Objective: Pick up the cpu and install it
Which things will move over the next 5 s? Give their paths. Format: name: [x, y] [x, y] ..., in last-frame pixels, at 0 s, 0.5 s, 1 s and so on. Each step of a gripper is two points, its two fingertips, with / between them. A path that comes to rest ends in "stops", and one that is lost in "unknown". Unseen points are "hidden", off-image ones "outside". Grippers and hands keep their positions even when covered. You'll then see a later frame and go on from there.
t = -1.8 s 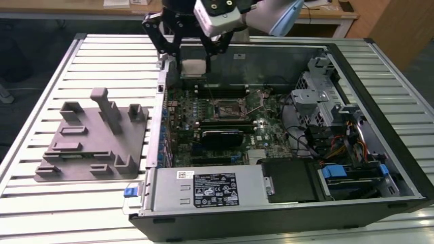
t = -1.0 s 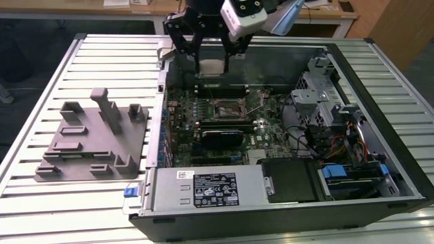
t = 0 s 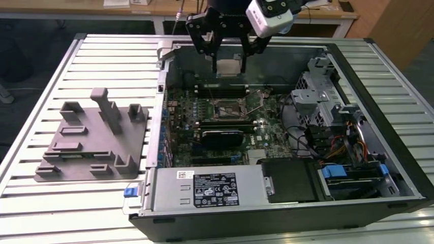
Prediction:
silver square CPU: [228, 67] [231, 67] [231, 68] [230, 71] [230, 75] [230, 78] [229, 80] [229, 82] stops
gripper: [240, 75]/[216, 75] [242, 75]/[219, 75] [242, 76]/[219, 76] [241, 79]/[219, 79] [241, 82]/[218, 83] [240, 85]/[218, 85] [240, 88]/[218, 88] [239, 90]/[217, 90] stops

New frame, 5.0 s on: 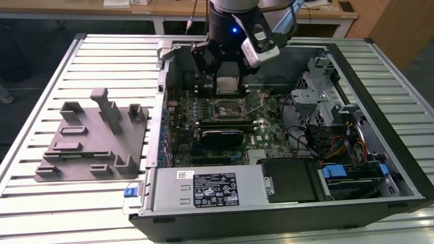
silver square CPU: [227, 84] [226, 85] [226, 86] [225, 87] [225, 89] [225, 90] [228, 92] [232, 94] stops
gripper: [237, 90]/[216, 90] [236, 91]/[216, 91] [235, 92]/[215, 92] [235, 93]/[215, 92] [234, 94]/[215, 94] [233, 96]/[215, 96] [235, 98]/[216, 98] [240, 100]/[222, 99] stops

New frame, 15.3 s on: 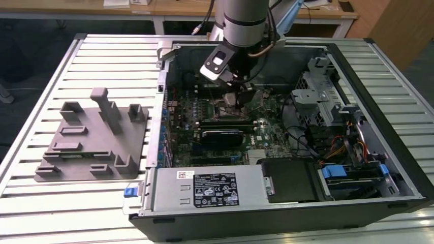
gripper: [237, 110]/[232, 98] [237, 111]/[233, 98] [236, 111]/[233, 98] [235, 112]/[233, 99] [235, 113]/[233, 100] [235, 114]/[233, 101] [234, 115]/[232, 102] [233, 115]/[231, 102] stops

